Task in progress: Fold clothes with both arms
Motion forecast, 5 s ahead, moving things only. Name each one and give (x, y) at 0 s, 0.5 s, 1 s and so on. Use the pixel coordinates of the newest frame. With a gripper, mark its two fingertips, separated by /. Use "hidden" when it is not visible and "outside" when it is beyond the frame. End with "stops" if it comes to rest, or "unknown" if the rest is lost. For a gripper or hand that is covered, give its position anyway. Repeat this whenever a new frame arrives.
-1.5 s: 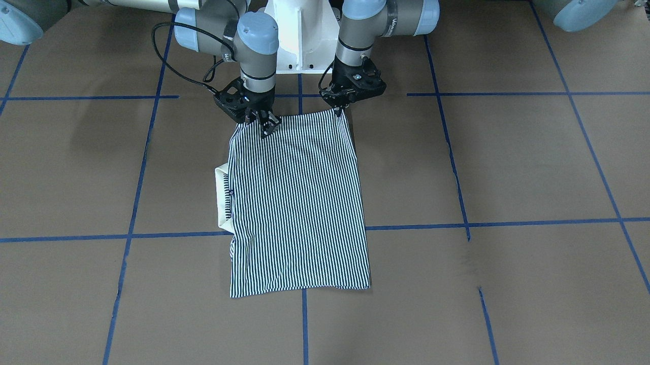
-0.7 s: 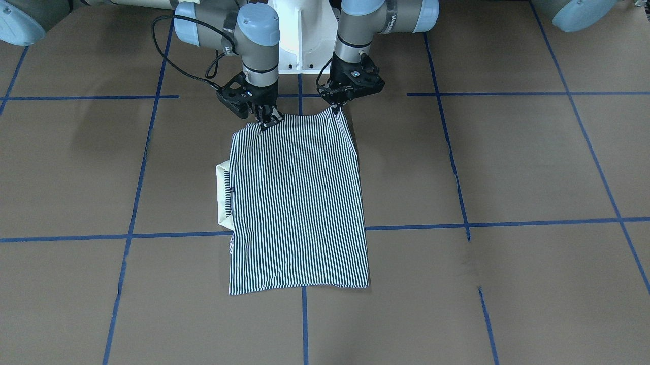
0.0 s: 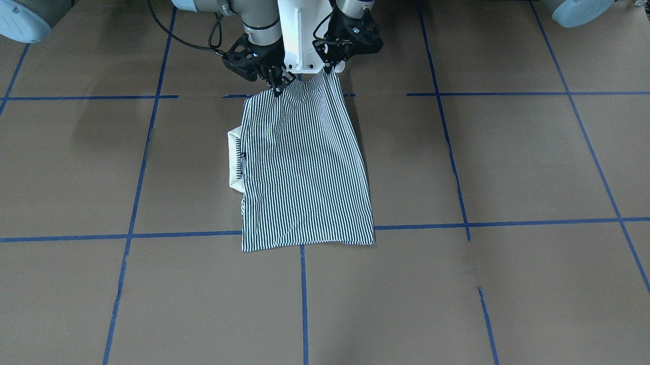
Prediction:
striped shirt: (302, 165) (303, 167) (304, 169) (305, 170) (305, 179) (305, 188) (305, 194) stops
robot's left gripper: (328, 72)/(327, 72) (333, 64)/(332, 64) (346, 95)/(345, 96) (341, 111)/(340, 111) (339, 117)/(338, 117) (361, 159)/(360, 159) (394, 191)/(371, 203) (402, 193)/(373, 206) (414, 188)/(385, 201) (419, 181)/(389, 193) (419, 181)/(389, 192)
robot's right gripper: (278, 94)/(276, 93) (275, 85)/(273, 84) (269, 104)/(267, 103) (274, 122)/(272, 121) (275, 133)/(273, 132) (276, 179)/(273, 178) (272, 250)/(253, 239) (264, 262)/(231, 245) (276, 233)/(238, 225) (279, 221)/(241, 223) (249, 244)/(209, 249)

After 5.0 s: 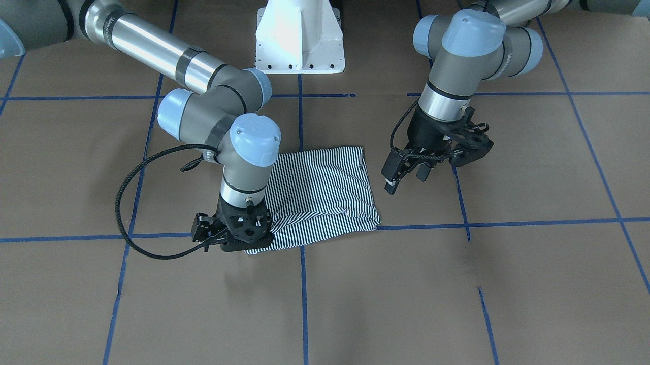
robot's left gripper: (419, 181)/(389, 192) (432, 181)/(400, 190) (554, 183)/(512, 186) outside/(638, 161) outside outside outside outside outside outside outside
robot's right gripper: (250, 244)/(209, 248) (184, 263)/(136, 272) (32, 237)/outside outside outside outside outside stops

